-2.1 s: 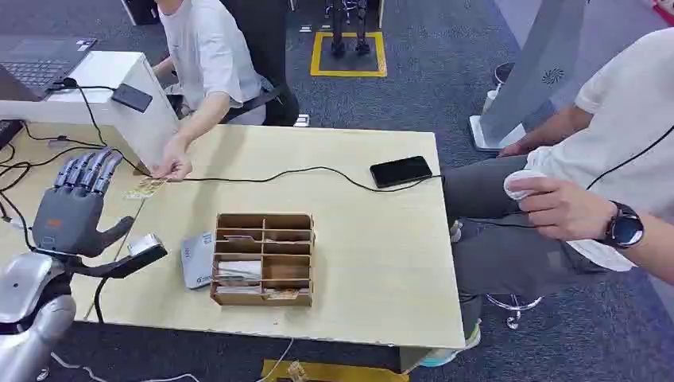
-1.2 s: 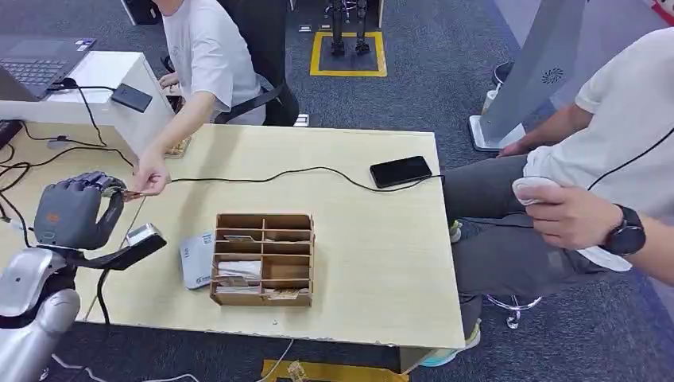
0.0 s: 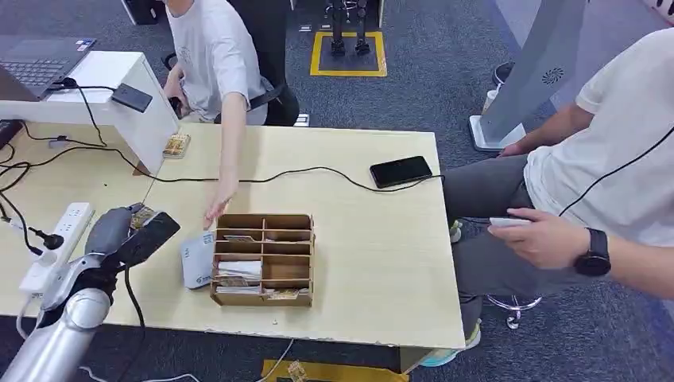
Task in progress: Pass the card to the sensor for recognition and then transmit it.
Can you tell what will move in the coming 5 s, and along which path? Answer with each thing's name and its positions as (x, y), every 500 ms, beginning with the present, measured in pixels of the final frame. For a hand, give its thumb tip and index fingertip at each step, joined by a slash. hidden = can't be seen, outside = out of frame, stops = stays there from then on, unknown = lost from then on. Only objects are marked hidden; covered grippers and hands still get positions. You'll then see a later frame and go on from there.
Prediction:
gold patterned card: (142, 217) (152, 231) (163, 240) (174, 247) (179, 246) (181, 245) (183, 245) (187, 249) (200, 251) (179, 211) (145, 169)
white handheld controller: (512, 222) (505, 222) (495, 223) (485, 223) (482, 222) (474, 223) (464, 230) (458, 234) (482, 199) (488, 171) (471, 163)
left robot hand: (140, 218)/(140, 207) (149, 230)/(151, 219) (160, 239)/(163, 229) (170, 246)/(173, 235) (175, 245)/(177, 234) (177, 244)/(179, 232) (181, 244)/(180, 232) (186, 248)/(183, 236) (199, 250)/(195, 237) (178, 211)/(163, 199) (143, 170)/(127, 159)
left person's left hand: (207, 213)/(205, 227) (194, 224)/(200, 232) (177, 231)/(192, 235) (186, 232)/(200, 234) (189, 230)/(201, 233) (189, 230)/(201, 233) (188, 230)/(201, 233) (187, 231)/(201, 234) (191, 230)/(203, 234) (191, 222)/(202, 225) (165, 184)/(173, 198)
right person's left hand: (509, 211)/(489, 229) (502, 211)/(483, 229) (493, 211)/(475, 228) (482, 211)/(465, 228) (479, 210)/(460, 226) (472, 211)/(459, 230) (459, 220)/(445, 236) (455, 225)/(441, 242) (484, 187)/(459, 201) (497, 162)/(464, 170) (482, 157)/(450, 161)

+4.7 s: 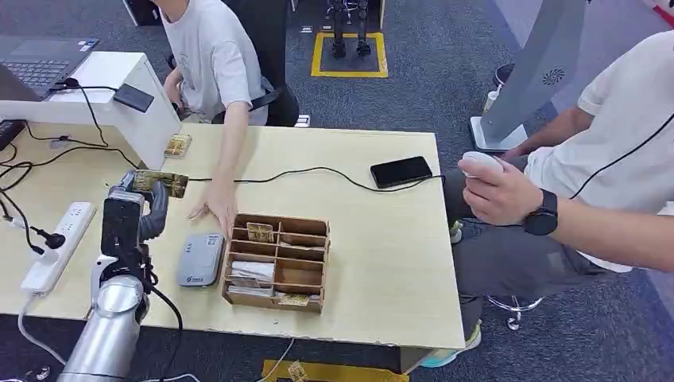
gold patterned card: (160, 184) (135, 160) (140, 140) (150, 113) (152, 82) (177, 144) stops
white handheld controller: (482, 165) (464, 161) (513, 155) (573, 152) (605, 165) hidden hidden hidden hidden hidden hidden
left robot hand: (159, 186)/(137, 174) (133, 160)/(121, 150) (135, 174)/(123, 134) (152, 202)/(139, 134) (184, 252)/(189, 187) (181, 291)/(215, 239) (210, 286)/(241, 235) (223, 288)/(253, 237) (210, 297)/(245, 246) (198, 300)/(238, 248) (196, 302)/(235, 251)
left person's left hand: (190, 217)/(200, 219) (148, 161)/(155, 184) (151, 136)/(152, 154) (160, 111)/(156, 119) (162, 81)/(160, 86) (180, 129)/(183, 136) (176, 134)/(179, 142) (177, 134)/(179, 143) (177, 133)/(179, 142) (177, 133)/(179, 142) (184, 121)/(187, 130)
left person's right hand: (182, 106)/(173, 103) (185, 100)/(174, 102) (181, 98)/(171, 99) (177, 96)/(168, 96) (177, 89)/(169, 93) (180, 89)/(170, 93) (176, 87)/(168, 92) (168, 86)/(162, 89) (172, 87)/(164, 90) (179, 99)/(170, 101) (173, 87)/(161, 84)
right person's left hand: (494, 158)/(459, 164) (474, 156)/(443, 160) (519, 149)/(491, 152) (577, 145)/(550, 147) (602, 161)/(578, 159) (571, 175)/(549, 170) (563, 171)/(542, 166) (563, 179)/(542, 174) (570, 178)/(549, 174) stops

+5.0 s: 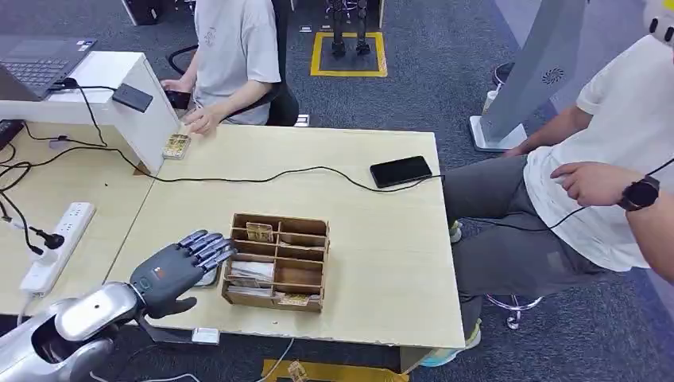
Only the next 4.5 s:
brown patterned card: hidden hidden hidden hidden hidden hidden (233, 241) (208, 192) (176, 165) (170, 166)
white handheld controller: hidden hidden hidden hidden hidden hidden (573, 131) (527, 151) (503, 165) (505, 168)
slim smartphone: (176, 99) (178, 91) (180, 82) (173, 66) (159, 49) (161, 47) (170, 54) (168, 61) hidden hidden
left robot hand: (196, 302)/(235, 251) (206, 307)/(245, 257) (216, 312)/(254, 263) (228, 311)/(260, 269) (238, 300)/(255, 276) (239, 279)/(246, 267) (231, 243)/(240, 230) (206, 197)/(213, 182) (173, 170)/(178, 153) (164, 172)/(168, 154)
left person's left hand: (184, 121)/(187, 130) (184, 105)/(186, 113) (183, 89)/(185, 97) (195, 105)/(196, 116) (213, 144)/(213, 159) (213, 145)/(213, 159) (214, 144)/(214, 159) (222, 141)/(222, 157) (207, 142)/(214, 167) (171, 151)/(185, 184)
left person's right hand: (173, 87)/(161, 84) (178, 79)/(168, 80) (184, 71)/(176, 76) (179, 54)/(173, 64) (166, 33)/(158, 50) (164, 35)/(152, 52) (155, 45)/(149, 56) (157, 72)/(158, 80) (173, 100)/(167, 103) (172, 99)/(165, 101)
right person's left hand: (571, 179)/(550, 175) (565, 180)/(544, 176) (559, 180)/(538, 176) (555, 181)/(535, 177) (556, 180)/(537, 177) (567, 158)/(547, 160) (577, 124)/(554, 135) (534, 143)/(511, 157) (511, 157)/(487, 171) (513, 159)/(489, 174)

